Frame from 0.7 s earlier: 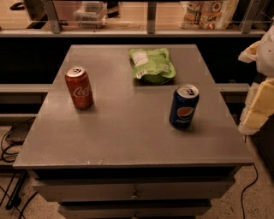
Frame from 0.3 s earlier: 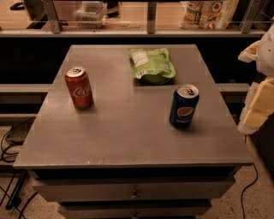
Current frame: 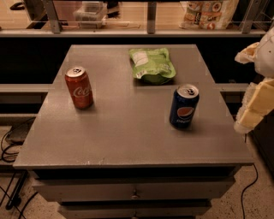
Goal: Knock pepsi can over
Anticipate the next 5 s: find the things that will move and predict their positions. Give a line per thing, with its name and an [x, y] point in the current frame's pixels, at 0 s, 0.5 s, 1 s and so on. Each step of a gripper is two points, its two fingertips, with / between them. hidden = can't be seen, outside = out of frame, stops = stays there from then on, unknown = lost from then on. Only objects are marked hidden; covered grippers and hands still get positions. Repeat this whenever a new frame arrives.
blue Pepsi can: [184, 107] [184, 107] [184, 107] [184, 107] [184, 107] [183, 106] [182, 106] [182, 106] [179, 103] [173, 100] [171, 96]
robot gripper: [240, 129]/[237, 59] [223, 127]/[224, 63] [216, 127]/[218, 65] [206, 127]/[213, 70] [183, 125]/[200, 80] [178, 124]/[194, 78] [172, 122]/[188, 77] [168, 122]/[180, 78] [164, 116]/[174, 81] [160, 108]/[168, 81] [159, 104]/[164, 78]

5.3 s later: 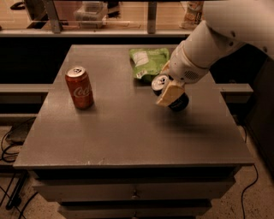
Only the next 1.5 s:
blue Pepsi can: [171, 93] [176, 96] [178, 102] [178, 109]
robot gripper: [159, 103]/[162, 76] [162, 105]/[163, 80] [163, 113]/[162, 81] [162, 125]/[159, 80]

